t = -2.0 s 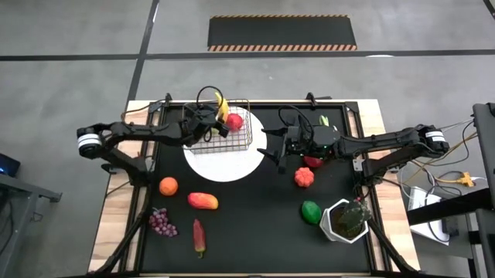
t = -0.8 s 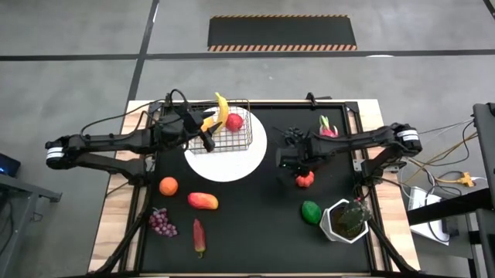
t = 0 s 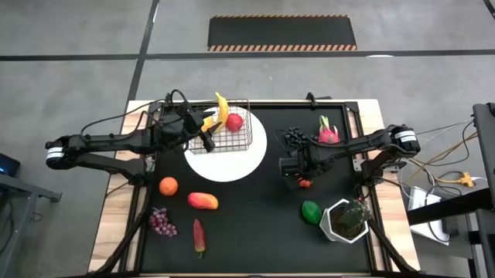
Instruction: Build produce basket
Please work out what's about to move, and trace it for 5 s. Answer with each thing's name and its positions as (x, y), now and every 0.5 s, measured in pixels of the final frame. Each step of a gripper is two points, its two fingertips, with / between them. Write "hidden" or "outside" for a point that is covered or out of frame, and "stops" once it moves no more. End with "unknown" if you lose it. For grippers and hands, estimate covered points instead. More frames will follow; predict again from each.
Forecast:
small orange pumpkin: (304, 177) (304, 177) (302, 176) (266, 154) (243, 134) (236, 125) (236, 127) (237, 133) (237, 137) stops
left gripper: (215, 112)/(222, 122) (215, 112)/(222, 122) (215, 112)/(222, 122) (220, 120)/(225, 131) (217, 121)/(221, 133) (212, 120)/(217, 131) (211, 120)/(215, 131) (211, 120)/(216, 132) (215, 122)/(218, 133) (220, 126)/(224, 137) (226, 152)/(227, 165)
right gripper: (302, 168)/(297, 188) (303, 169)/(299, 188) (302, 169)/(299, 185) (268, 146)/(264, 163) (246, 126)/(241, 143) (239, 118)/(233, 133) (239, 119)/(233, 135) (241, 119)/(233, 137) (245, 121)/(238, 141) (258, 132)/(252, 151) (262, 134)/(258, 151)

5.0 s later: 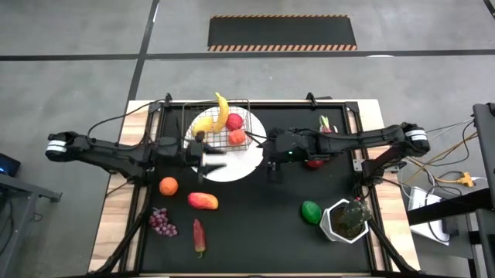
red-orange mango: (203, 201) (203, 201) hidden hidden hidden hidden hidden (217, 129) (217, 131) (217, 133) (214, 138)
left gripper: (226, 152)/(227, 165) (203, 193)/(202, 209) (202, 194)/(201, 209) (202, 195)/(200, 209) (202, 196)/(200, 209) (207, 168)/(205, 181) (213, 140)/(210, 153) (216, 124)/(214, 137) (217, 125)/(215, 139) (218, 127)/(216, 141) (219, 127)/(217, 143)
right gripper: (262, 134)/(258, 151) (261, 134)/(263, 148) (261, 137)/(264, 149) (261, 139)/(264, 150) (261, 141)/(265, 151) (267, 141)/(271, 151) (274, 141)/(276, 150) stops

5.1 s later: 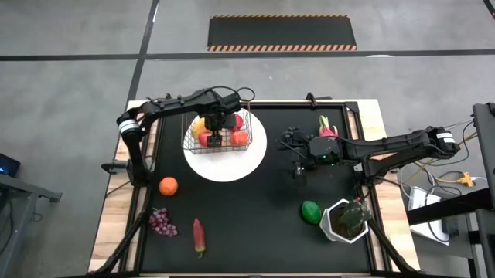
orange: (168, 186) (168, 186) (168, 186) (168, 186) (168, 186) hidden hidden hidden hidden (201, 121) (201, 121)
left gripper: (219, 127)/(217, 144) (221, 131)/(220, 148) (211, 177)/(208, 195) (184, 178)/(177, 196) (173, 180)/(164, 195) (177, 180)/(169, 194) (183, 179)/(176, 193) (190, 178)/(183, 192) (193, 152)/(192, 165) (195, 125)/(202, 138) (196, 115)/(206, 128)

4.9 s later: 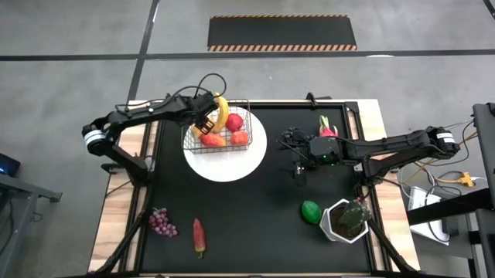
black grape bunch: (300, 139) (300, 139) (300, 139) (300, 139) (300, 139) (300, 139) (300, 139) (300, 139) (300, 139) (299, 137) (279, 115)
left gripper: (196, 115)/(206, 127) (195, 115)/(208, 130) (214, 134)/(224, 150) (229, 148)/(237, 166) (232, 147)/(237, 165) (229, 145)/(232, 162) (222, 142)/(226, 160) (214, 138)/(219, 155) stops
right gripper: (278, 141)/(279, 150) (278, 141)/(279, 150) (278, 141)/(279, 150) (278, 140)/(278, 150) (278, 138)/(277, 149) (282, 135)/(279, 151) (289, 129)/(284, 148) (297, 129)/(292, 148) (298, 132)/(294, 147) (296, 131)/(293, 144) (277, 110)/(274, 122)

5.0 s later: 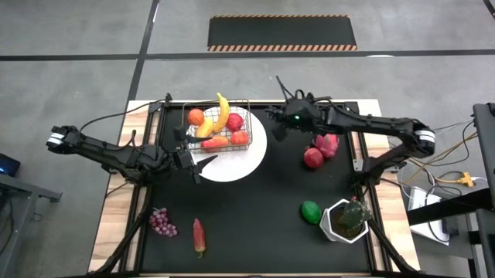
black grape bunch: (279, 115) (248, 122) (227, 125) (225, 127) stops
red pomegranate: (313, 158) (313, 158) (313, 158) (313, 158) (313, 158) (313, 158) (313, 158) (313, 158) (313, 158) (314, 158) (299, 155)
right gripper: (277, 110)/(274, 122) (248, 117)/(246, 128) (228, 120)/(226, 130) (227, 122)/(224, 132) (230, 120)/(225, 135) (246, 117)/(240, 135) (270, 122)/(264, 140) (294, 139)/(290, 157) (308, 146)/(303, 165) (313, 148)/(308, 166) (299, 146)/(295, 164)

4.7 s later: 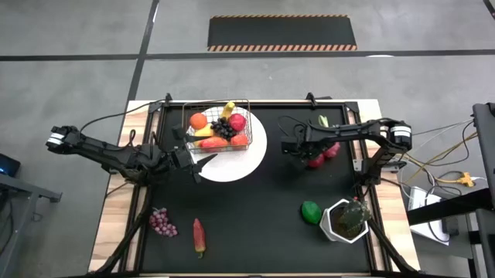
red pomegranate: (314, 158) (288, 153) (248, 161) (240, 160) (239, 160) (239, 160) (223, 140) (209, 120) (208, 115) stops
left gripper: (212, 137)/(217, 154) (212, 137)/(217, 154) (221, 149)/(225, 168) (238, 151)/(240, 170) (242, 152)/(244, 166) (243, 153)/(246, 160) (224, 132)/(230, 139) (207, 114)/(215, 124) (204, 110)/(213, 122) (207, 110)/(216, 122) (211, 108)/(219, 122)
right gripper: (313, 148)/(309, 166) (289, 144)/(285, 162) (250, 150)/(249, 171) (242, 150)/(242, 171) (242, 150)/(242, 171) (242, 150)/(242, 171) (250, 142)/(245, 163) (255, 138)/(247, 158) stops

